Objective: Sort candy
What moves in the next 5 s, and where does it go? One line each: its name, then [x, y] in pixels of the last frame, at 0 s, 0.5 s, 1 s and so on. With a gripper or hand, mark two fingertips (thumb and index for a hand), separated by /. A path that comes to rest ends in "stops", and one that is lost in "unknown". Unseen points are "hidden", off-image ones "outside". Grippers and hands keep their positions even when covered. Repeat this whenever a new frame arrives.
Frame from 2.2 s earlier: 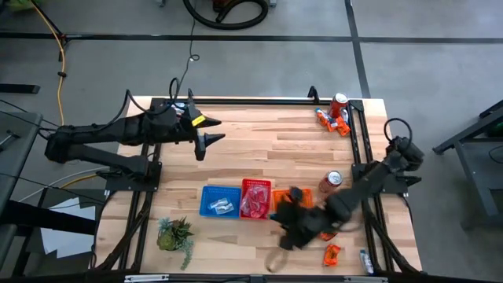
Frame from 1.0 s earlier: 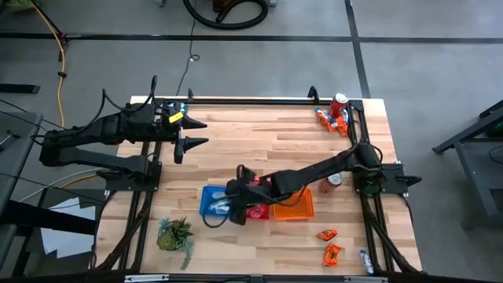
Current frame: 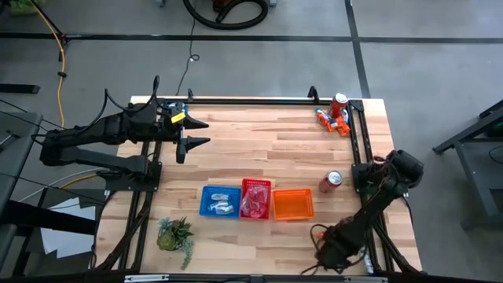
blue and white candy: [366, 261] [366, 261] hidden hidden [215, 201] [224, 203] stops
robot's left gripper: [208, 126]/[210, 138] [209, 125]/[211, 137] [204, 115]/[208, 127] [203, 118]/[205, 130] [201, 116]/[204, 128] [208, 114]/[213, 123] [225, 121]/[232, 129] [186, 101]/[195, 102] [177, 109]/[185, 111] [177, 108]/[183, 110] [177, 112]/[182, 114]
robot's right gripper: [351, 263]/[360, 251] [364, 263]/[371, 253] [363, 249]/[363, 248] [247, 190]/[247, 190] [218, 190]/[218, 190] [228, 201]/[230, 190] [277, 176]/[279, 164] [281, 161]/[287, 152] [282, 157]/[289, 149] [283, 160]/[290, 153] [283, 160]/[290, 154]

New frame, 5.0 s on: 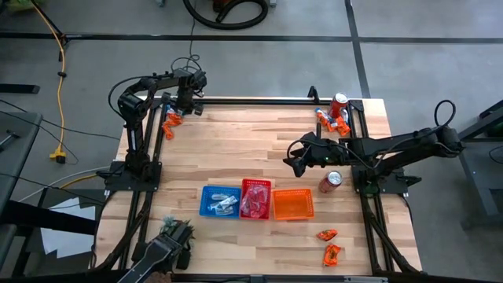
blue and white candy: [175, 112] [175, 110] [195, 142] [215, 173] hidden hidden [229, 208] stops
operator's hand: [170, 274]/[158, 268] [167, 279]/[159, 274] outside outside outside outside outside outside [170, 264]/[156, 259] stops
robot's left gripper: [177, 112]/[182, 114] [184, 116]/[184, 117] [203, 116]/[203, 116] [226, 148]/[226, 148] [217, 210]/[217, 210] [220, 201]/[220, 201] [213, 174]/[214, 181] [196, 104]/[204, 108] [180, 100]/[188, 102] stops
robot's right gripper: [283, 160]/[290, 154] [283, 160]/[290, 154] [283, 160]/[289, 153] [294, 156]/[299, 147] [294, 160]/[296, 152] [287, 165]/[287, 157] [285, 164]/[288, 156] [285, 148]/[289, 142] [288, 133]/[294, 127] [294, 120]/[302, 117] [295, 120]/[303, 117]

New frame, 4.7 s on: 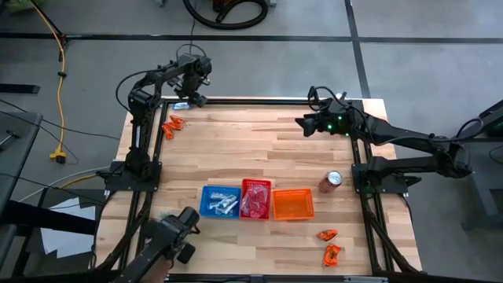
blue and white candy: [182, 105] [182, 105] [183, 110] [187, 115] [198, 117] [211, 107] [223, 120] [232, 157] hidden hidden hidden
potted succulent plant: [171, 230] [171, 231] [170, 238] [173, 243] [186, 242] [190, 239] [194, 236] [196, 233] stops
operator's hand: [170, 262]/[158, 255] [170, 263]/[158, 256] [176, 270]/[163, 264] [180, 277]/[167, 271] [178, 280]/[167, 275] outside outside outside outside outside outside
robot's left gripper: [181, 100]/[187, 104] [181, 102]/[187, 106] [181, 106]/[187, 111] [189, 117]/[196, 121] [199, 118]/[203, 123] [204, 108]/[204, 108] [223, 106]/[223, 106] [231, 162]/[231, 162] [214, 197]/[214, 197] [220, 202]/[220, 203] [223, 194]/[228, 195]
robot's right gripper: [295, 120]/[303, 116] [295, 120]/[303, 117] [295, 121]/[303, 117] [295, 122]/[303, 118] [295, 122]/[302, 118] [295, 123]/[303, 119] [297, 123]/[304, 117] [294, 139]/[297, 135] [291, 161]/[295, 157] [292, 162]/[297, 159] [296, 174]/[297, 167]

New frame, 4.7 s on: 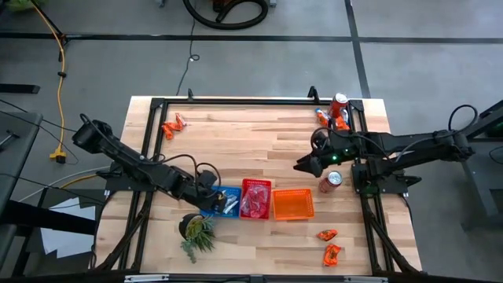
orange candy: [327, 234] [327, 234] [327, 234] hidden hidden hidden [314, 222] [289, 204] [283, 204] stops
robot's left gripper: [220, 201]/[221, 202] [229, 179]/[234, 181] [214, 126]/[218, 131] [205, 117]/[208, 121] [206, 117]/[209, 121] [206, 112]/[208, 115] [204, 103]/[206, 107] stops
robot's right gripper: [293, 167]/[297, 162] [297, 176]/[297, 168] [311, 216]/[314, 209] [330, 239]/[340, 230] [328, 237]/[338, 229] [335, 235]/[336, 233] [312, 217]/[312, 217] [293, 204]/[294, 202] [296, 210]/[303, 201] [324, 249]/[335, 245] [329, 254]/[341, 251]

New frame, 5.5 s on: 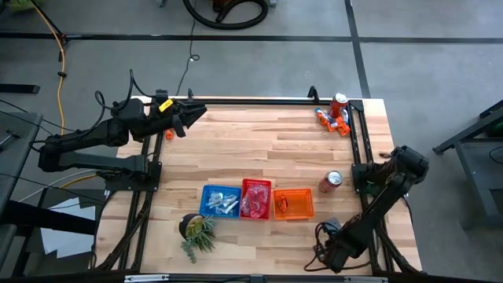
orange candy: hidden hidden hidden hidden hidden [180, 120] hidden hidden hidden [274, 190] [283, 199]
robot's left gripper: [205, 105]/[206, 108] [204, 104]/[206, 107] [205, 104]/[206, 108] [212, 116]/[214, 120] [177, 119]/[185, 118] [177, 121]/[183, 118] [182, 123]/[185, 121] [205, 113]/[205, 113] [245, 169]/[245, 170] [282, 200]/[282, 200] [286, 205]/[286, 208]
robot's right gripper: [334, 250]/[336, 249] [308, 212]/[308, 212] [294, 200]/[298, 198] [287, 188]/[296, 183] [286, 172]/[296, 168] [286, 174]/[296, 170] [286, 174]/[296, 170] [286, 166]/[296, 162] [290, 155]/[299, 148] [295, 149]/[304, 142] [295, 149]/[303, 142]

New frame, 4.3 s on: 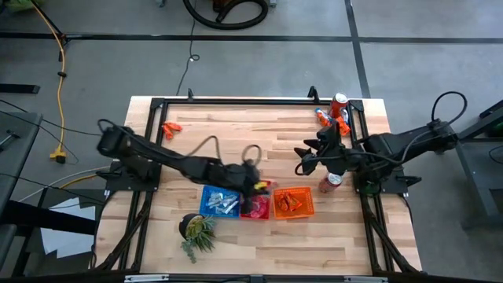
orange candy: [270, 186] [279, 195] [288, 204] [295, 211] stops
orange candy: [167, 132] hidden hidden hidden hidden hidden hidden hidden hidden [246, 166] [268, 188]
robot's left gripper: [268, 191]/[268, 191] [289, 206]/[289, 207] [278, 189]/[277, 199] [218, 126]/[224, 133] [173, 134]/[181, 132] [164, 136]/[171, 133] [165, 140]/[172, 137] [173, 137]/[174, 137] [199, 142]/[199, 142] [245, 171]/[245, 171] [264, 195]/[264, 195]

